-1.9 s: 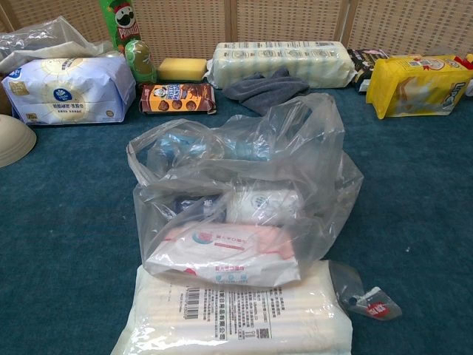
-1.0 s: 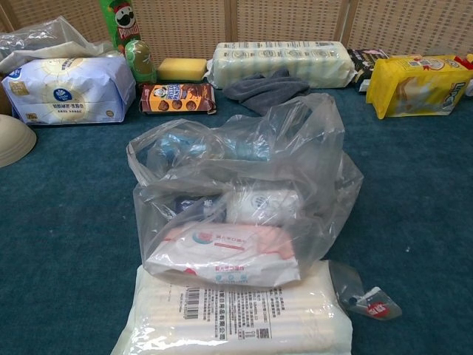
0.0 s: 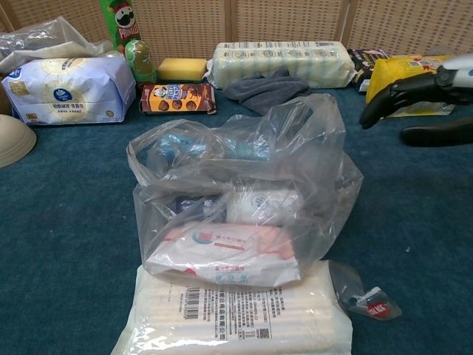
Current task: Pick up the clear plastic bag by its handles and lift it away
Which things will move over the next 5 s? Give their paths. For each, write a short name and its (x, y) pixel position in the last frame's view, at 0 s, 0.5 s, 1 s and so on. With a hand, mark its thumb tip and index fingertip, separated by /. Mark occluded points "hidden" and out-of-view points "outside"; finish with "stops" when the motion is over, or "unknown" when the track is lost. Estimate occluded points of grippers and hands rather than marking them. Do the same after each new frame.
clear plastic bag with groceries: (242, 195) (242, 195) (241, 195) (240, 174) (243, 162) (248, 168) (246, 171) (245, 150) (245, 148) (241, 151) (237, 137)
right robot hand: (402, 136)/(364, 126) (339, 131)/(324, 116) (285, 50)/(262, 91) (306, 6)/(241, 17) (335, 0)/(258, 0) (349, 0)/(258, 9) (330, 0)/(231, 14) outside (318, 0)/(248, 0) (300, 0)/(230, 0) outside

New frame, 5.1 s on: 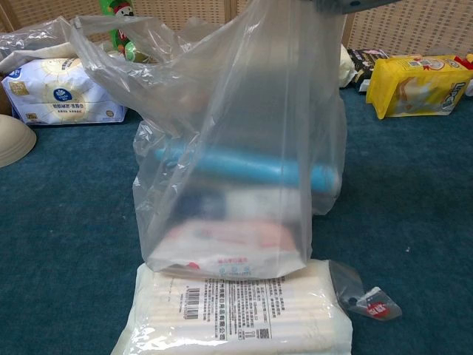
clear plastic bag with groceries: (236, 133) (237, 121) (246, 114) (249, 121) (250, 124) (253, 123) (251, 123) (248, 125) (248, 130) stops
right robot hand: outside outside outside outside outside outside outside outside outside (325, 0)/(240, 0) (303, 0)/(218, 0)
left robot hand: outside outside outside outside (75, 86)/(67, 0) (143, 46)/(149, 10) outside outside outside outside outside

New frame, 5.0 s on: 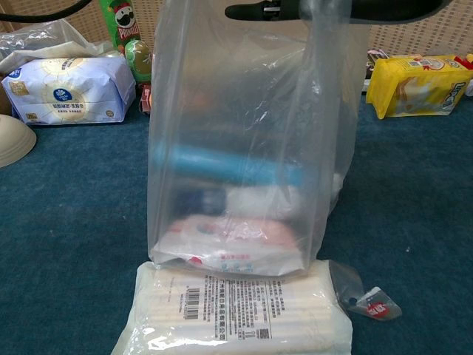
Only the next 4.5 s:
clear plastic bag with groceries: (250, 132) (250, 133) (250, 134) (249, 134) (250, 136) (251, 137) (254, 137) (270, 123) (302, 88) (373, 52)
right robot hand: (303, 0)/(218, 0) (277, 0)/(192, 0) (259, 0)/(176, 0) (255, 0)/(170, 0) (261, 0)/(180, 0) (268, 0)/(217, 0) outside outside outside outside

